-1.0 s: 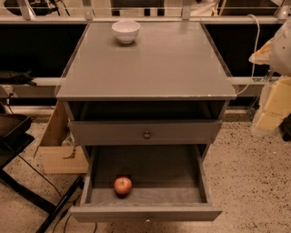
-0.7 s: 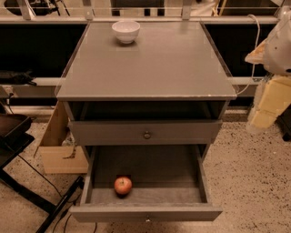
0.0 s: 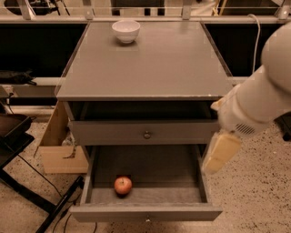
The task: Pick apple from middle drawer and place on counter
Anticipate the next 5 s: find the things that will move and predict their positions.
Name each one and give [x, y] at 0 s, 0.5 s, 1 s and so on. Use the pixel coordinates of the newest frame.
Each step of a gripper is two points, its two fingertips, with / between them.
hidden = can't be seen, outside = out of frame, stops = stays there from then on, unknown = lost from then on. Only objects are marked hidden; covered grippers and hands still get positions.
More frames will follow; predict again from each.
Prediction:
red apple: [123, 186] [123, 186] [123, 186] [123, 186] [123, 186] [123, 186] [123, 186] [123, 186] [123, 186] [121, 179] [121, 179]
robot gripper with yellow padded fingers: [207, 171]/[212, 106] [181, 195]/[190, 137] [156, 205]/[169, 157] [153, 202]/[167, 155] [146, 196]/[162, 154] [137, 195]/[152, 156] [129, 194]/[143, 158] [121, 193]/[135, 160] [117, 193]/[129, 165] [116, 190]/[124, 170] [116, 190]/[125, 169]

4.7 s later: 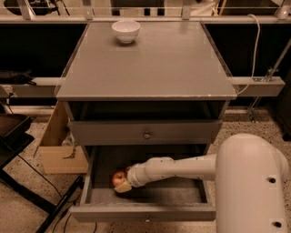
red apple: [121, 179] [121, 178] [118, 161] [114, 136] [110, 111] [131, 93] [152, 74] [165, 61] stops
robot gripper with yellow padded fingers: [116, 190]/[124, 170] [117, 190]/[125, 168] [114, 175]/[123, 151] [111, 152]/[120, 126] [107, 129]/[117, 101] [125, 106]/[134, 83] [143, 83]/[150, 65] [154, 68]/[161, 53] [154, 67]/[160, 53] [154, 67]/[160, 53] [155, 61]/[165, 47]

